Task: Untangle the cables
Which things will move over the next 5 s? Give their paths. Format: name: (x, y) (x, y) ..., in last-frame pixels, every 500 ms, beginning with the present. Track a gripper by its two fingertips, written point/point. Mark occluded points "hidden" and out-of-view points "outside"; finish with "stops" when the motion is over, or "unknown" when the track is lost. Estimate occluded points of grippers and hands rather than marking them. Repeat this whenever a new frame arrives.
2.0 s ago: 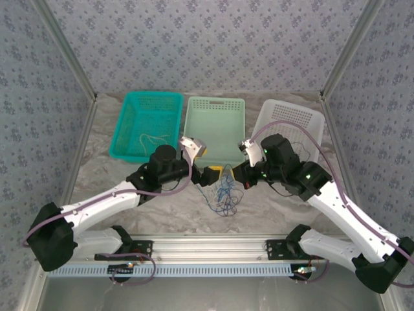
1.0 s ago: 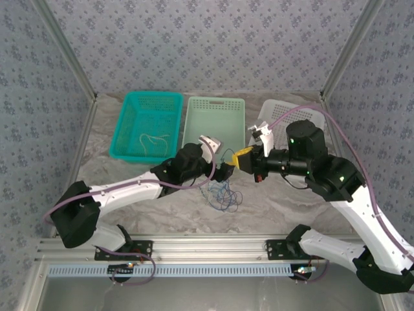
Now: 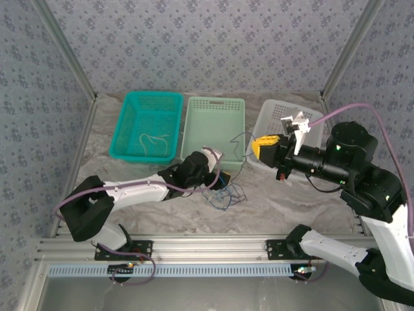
black cable: (241, 166) (243, 159) (246, 151) (247, 148) (249, 147) (251, 147) (253, 141) (252, 135) (253, 136) (252, 140) (257, 128)
robot's left gripper: (214, 166)/(228, 175) (217, 172)/(227, 179) (221, 177)/(231, 187) (231, 175)/(241, 185) (224, 178)/(234, 190) (226, 182)/(233, 198) (232, 185)/(237, 202) (234, 170)/(242, 187) (239, 167)/(247, 184) (251, 165)/(257, 181) (252, 182)/(257, 195)
robot's right gripper: (252, 144)/(253, 144) (257, 137)/(257, 136) (259, 128)/(259, 128) (257, 125)/(258, 125) (263, 123)/(263, 122) (265, 120)/(265, 119) (270, 107)/(270, 107) (268, 108)/(268, 108) (265, 112)/(265, 111) (260, 112)/(260, 112) (269, 98)/(269, 98)

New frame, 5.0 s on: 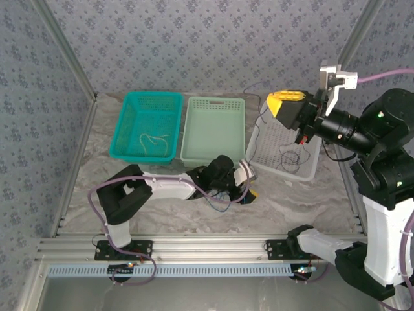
black cable: (257, 128) (283, 113) (300, 114) (290, 111) (300, 134) (287, 145) (279, 148) (282, 150) stops
blue cable: (221, 194) (220, 195) hidden hidden hidden (217, 193) (216, 192) (214, 190) (213, 190) (213, 190) (212, 185)
robot's left gripper: (252, 182)/(257, 195) (240, 189)/(244, 196) (229, 190)/(235, 197) (230, 185)/(236, 192) (228, 183)/(235, 191) (228, 177)/(237, 188) (217, 164)/(233, 178) (198, 156)/(215, 166) (182, 155)/(202, 161) (169, 156)/(190, 160) (169, 156)/(190, 160)
robot's right gripper: (269, 98)/(270, 98) (307, 76)/(307, 75) (317, 70)/(318, 69) (307, 78)/(307, 78) (305, 93)/(305, 93) (291, 123)/(299, 126) (261, 135)/(279, 135) (230, 180)/(244, 174) (216, 177)/(225, 171) (213, 181)/(220, 176) (215, 176)/(215, 176)

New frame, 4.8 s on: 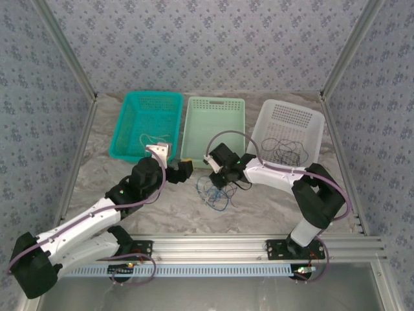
blue cable: (213, 190) (210, 178) (210, 176) (210, 174) (211, 170) (222, 158) (234, 159) (228, 165) (222, 169) (220, 172) (220, 174)
white cable: (210, 195) (207, 185) (209, 184) (212, 183) (214, 181) (220, 179) (234, 181) (230, 183) (226, 186) (225, 187) (224, 189)
robot's left gripper: (169, 156)/(190, 160) (170, 155)/(190, 159) (189, 154)/(205, 162) (200, 152)/(215, 162) (207, 153)/(222, 162) (206, 166)/(221, 175) (197, 172)/(213, 180) (181, 164)/(203, 173) (172, 162)/(192, 170) (201, 176)/(213, 190) (215, 183)/(218, 186)
robot's right gripper: (215, 180)/(217, 178) (216, 160)/(217, 159) (217, 156)/(217, 156) (214, 159)/(214, 158) (211, 160)/(211, 159) (230, 137)/(231, 137) (233, 136)/(234, 136) (229, 145)/(229, 145) (224, 153)/(224, 153) stops

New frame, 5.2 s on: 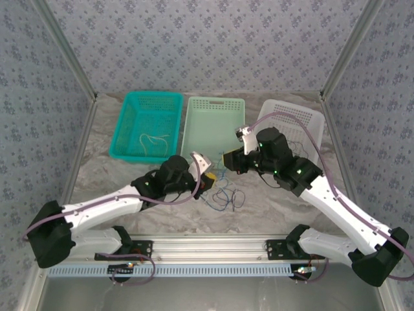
blue cable: (219, 174) (211, 172) (206, 164) (202, 157) (197, 150) (202, 147) (203, 147) (204, 148) (206, 146) (207, 144) (208, 142)
robot's left gripper: (215, 178)/(216, 179) (209, 163)/(210, 164) (209, 159)/(209, 159) (211, 155)/(211, 155) (193, 126)/(194, 126) (201, 120)/(201, 120) (201, 120)/(202, 120) (203, 117)/(203, 118) (204, 116)/(204, 117) (206, 117)/(207, 117) (212, 115)/(212, 116)
robot's right gripper: (223, 156)/(227, 155) (226, 174)/(239, 170) (208, 184)/(223, 178) (206, 178)/(215, 175) (213, 188)/(214, 188) (215, 187)/(222, 185) (220, 186)/(234, 179) (220, 183)/(233, 175) (217, 189)/(231, 176) (214, 186)/(228, 171) (202, 172)/(215, 160)

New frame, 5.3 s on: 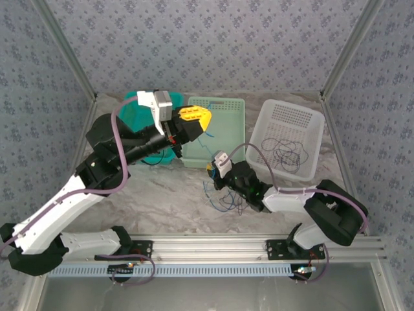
blue cable: (208, 141) (188, 114) (185, 121) (197, 128) (197, 132) (206, 126) (209, 126) (211, 124) (212, 127) (202, 115) (203, 125)
robot's left gripper: (210, 113)/(210, 113) (181, 92)/(182, 93) (188, 94)/(188, 95) (197, 99)/(197, 99) (207, 100)/(207, 100) (213, 99)/(214, 100) (215, 98)/(215, 99) (208, 92)/(209, 93) (196, 85)/(197, 85) (196, 84)/(196, 84) (201, 93)/(201, 93)
robot's right gripper: (208, 166)/(208, 166) (211, 176)/(212, 175) (204, 180)/(219, 168) (211, 172)/(226, 157) (207, 173)/(222, 155) (206, 164)/(222, 147) (206, 157)/(220, 143) (220, 153)/(220, 153) (227, 167)/(227, 167) (233, 173)/(237, 171) (227, 167)/(243, 159)

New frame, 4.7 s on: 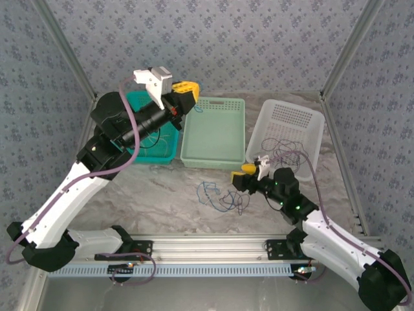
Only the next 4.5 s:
blue cable: (197, 109) (206, 133) (206, 132) (209, 131) (210, 126) (209, 121) (205, 117) (200, 113) (195, 113) (190, 115)
robot's left gripper: (197, 86)/(197, 86) (204, 98)/(204, 98) (211, 101)/(211, 101) (212, 101)/(212, 102) (208, 101)/(209, 102) (200, 92)/(200, 92) (189, 82)/(190, 83) (174, 66)/(174, 66) (170, 63)/(170, 63) (162, 60)/(163, 61)
robot's right gripper: (232, 173)/(242, 167) (228, 160)/(244, 152) (204, 156)/(219, 141) (199, 141)/(206, 134) (201, 145)/(206, 140) (207, 158)/(211, 156) (210, 164)/(211, 163) (212, 168)/(213, 167) (214, 169)/(214, 169) (212, 171)/(212, 171)

